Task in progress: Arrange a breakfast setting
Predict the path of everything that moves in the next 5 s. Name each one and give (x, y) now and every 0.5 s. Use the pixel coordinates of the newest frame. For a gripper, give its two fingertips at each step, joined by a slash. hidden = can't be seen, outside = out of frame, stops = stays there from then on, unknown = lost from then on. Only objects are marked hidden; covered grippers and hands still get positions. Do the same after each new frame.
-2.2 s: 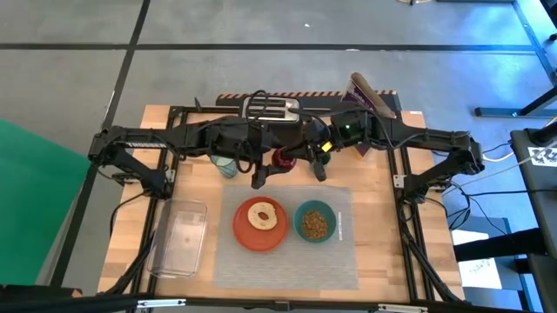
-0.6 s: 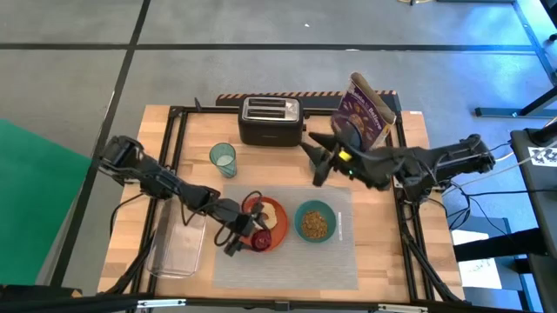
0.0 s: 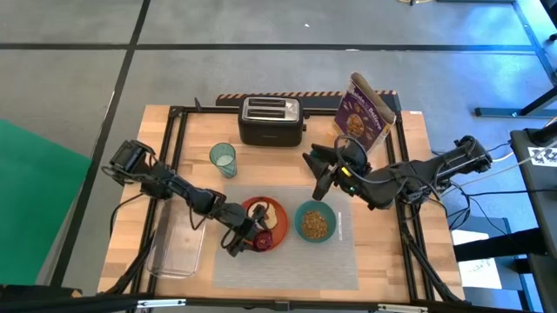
translucent green glass of milk: (224, 160) (224, 160) (224, 160) (224, 160) (224, 160) (224, 160) (224, 160) (224, 160) (227, 162) (241, 163) (257, 171)
robot's left gripper: (272, 235)/(261, 251) (269, 232)/(259, 248) (270, 229)/(257, 250) (267, 210)/(257, 233) (271, 160)/(270, 184) (264, 127)/(272, 148) (220, 133)/(230, 146) (217, 142)/(224, 151) (223, 150)/(223, 151) (232, 151)/(232, 151) (253, 161)/(253, 161)
robot's right gripper: (304, 153)/(313, 146) (303, 155)/(311, 148) (302, 155)/(311, 148) (308, 149)/(317, 142) (324, 147)/(334, 144) (323, 145)/(332, 145) (316, 150)/(325, 148) (314, 147)/(323, 144) (316, 155)/(324, 151) stops

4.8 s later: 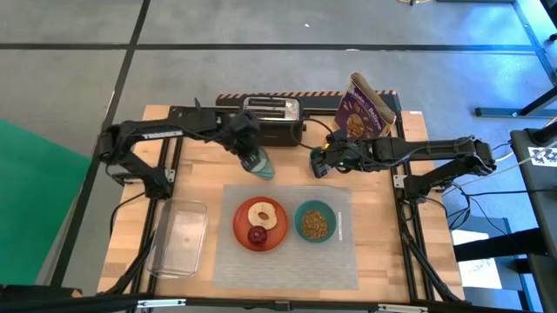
dark red apple: (258, 235) (258, 237) (259, 249) stops
translucent green glass of milk: (259, 163) (256, 182) (253, 190) (258, 186) stops
red plate: (260, 224) (260, 226) (260, 237) stops
bagel half: (262, 216) (262, 217) (262, 227) stops
spoon with wooden handle: (326, 148) (326, 148) (326, 148) (326, 148) hidden hidden hidden hidden hidden hidden (326, 122)
robot's left gripper: (252, 153)/(252, 153) (253, 169)/(253, 169) (251, 179)/(251, 179) (254, 173)/(255, 175) (256, 157)/(257, 159) (257, 141)/(261, 148) (256, 139)/(261, 147) (256, 139)/(261, 148) (258, 139)/(262, 147) (273, 136)/(276, 145) (291, 125)/(294, 133)
robot's right gripper: (316, 156)/(324, 152) (315, 160)/(324, 156) (315, 160)/(324, 155) (316, 157)/(324, 152) (318, 146)/(327, 146) (319, 140)/(329, 141) (318, 142)/(327, 142) (322, 141)/(324, 141) (322, 143)/(323, 142) (330, 131)/(331, 131) (333, 113)/(334, 113)

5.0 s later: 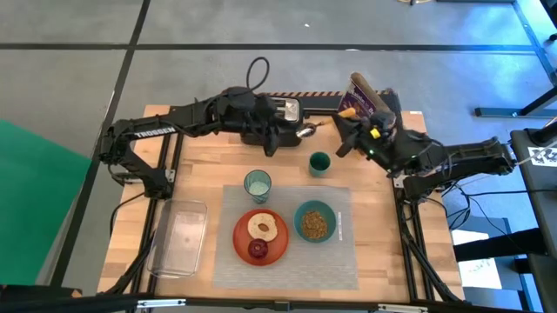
spoon with wooden handle: (326, 122) (326, 122) (319, 126) (301, 132) (300, 149) (302, 159) stops
robot's left gripper: (291, 125)/(294, 133) (295, 125)/(297, 134) (295, 130)/(295, 130) (271, 140)/(272, 141) (274, 153)/(274, 153) (276, 164)/(276, 164) (278, 164)/(278, 165) (283, 165)/(283, 165) (275, 162)/(275, 162) (279, 160)/(279, 160) (281, 158)/(281, 158)
robot's right gripper: (333, 113)/(334, 113) (331, 113)/(332, 112) (327, 120)/(329, 118) (328, 141)/(334, 128) (299, 161)/(299, 149) (293, 169)/(293, 159) (297, 166)/(297, 164) (297, 162)/(297, 160) (297, 163)/(297, 154) (296, 164)/(296, 159) (297, 162)/(297, 160)

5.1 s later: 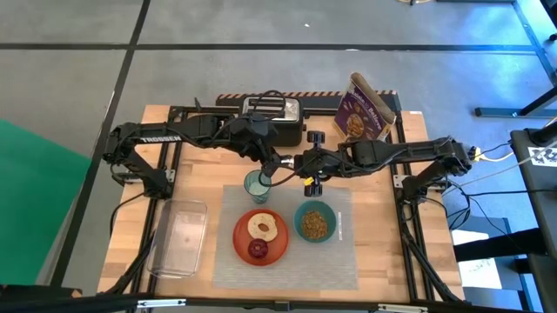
spoon with wooden handle: (305, 161) (309, 161) (321, 159) (327, 176) (331, 198) (334, 221) stops
robot's left gripper: (281, 158)/(281, 158) (282, 157)/(283, 158) (276, 140)/(280, 146) (271, 134)/(275, 141) (272, 135)/(276, 142) (269, 138)/(273, 145) (269, 138)/(273, 145) (270, 139)/(273, 147) (270, 138)/(273, 146) (270, 139)/(273, 146) (256, 108)/(257, 115)
robot's right gripper: (297, 162)/(297, 160) (300, 161)/(301, 160) (312, 158)/(313, 157) (333, 182)/(334, 181) (341, 204)/(342, 203) (331, 215)/(333, 214) (332, 215)/(337, 214) (348, 231)/(350, 230) (341, 238)/(341, 238) (340, 241)/(340, 241) (342, 192)/(342, 192)

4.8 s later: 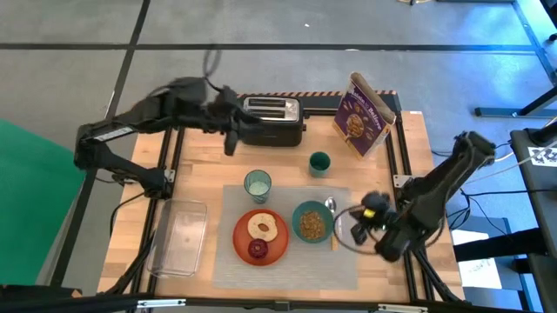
robot's left gripper: (264, 125)/(266, 132) (262, 111)/(263, 118) (262, 123)/(262, 123) (253, 152)/(253, 153) (240, 171)/(240, 171) (222, 170)/(221, 170) (220, 175)/(220, 175) stops
robot's right gripper: (349, 215)/(349, 215) (318, 176)/(318, 176) (355, 141)/(355, 141) (362, 153)/(362, 153) (356, 168)/(356, 168) (359, 174)/(359, 173) (356, 181)/(356, 181) (352, 180)/(352, 180) stops

